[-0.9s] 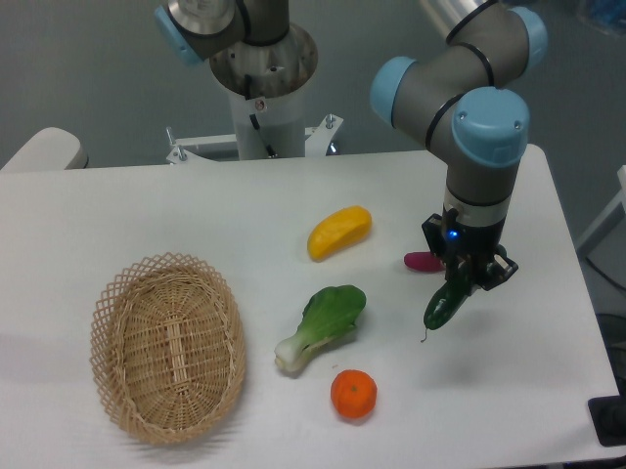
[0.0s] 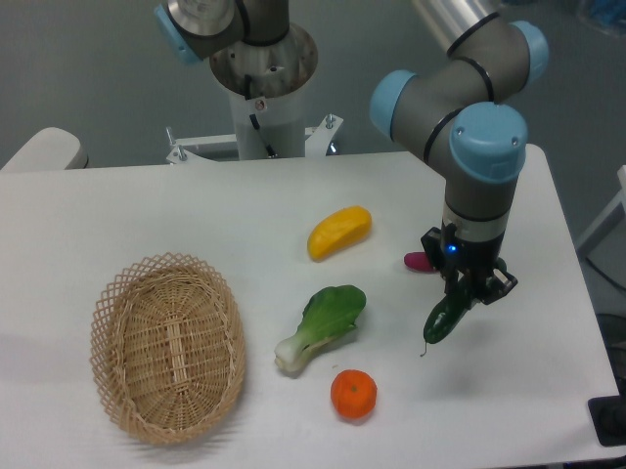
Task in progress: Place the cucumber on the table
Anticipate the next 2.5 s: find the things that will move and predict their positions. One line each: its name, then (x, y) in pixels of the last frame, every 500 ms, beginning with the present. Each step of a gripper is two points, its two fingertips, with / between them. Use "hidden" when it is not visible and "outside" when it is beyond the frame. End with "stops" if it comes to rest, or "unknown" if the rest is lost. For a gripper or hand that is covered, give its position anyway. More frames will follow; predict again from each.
green cucumber: (453, 305) (455, 329) (457, 352) (459, 365) (463, 365) (465, 365)
robot gripper: (451, 290)/(471, 300) (451, 317)/(471, 326) (450, 343)/(471, 352) (451, 352)/(481, 365) (452, 339)/(504, 362) (453, 332)/(517, 361)

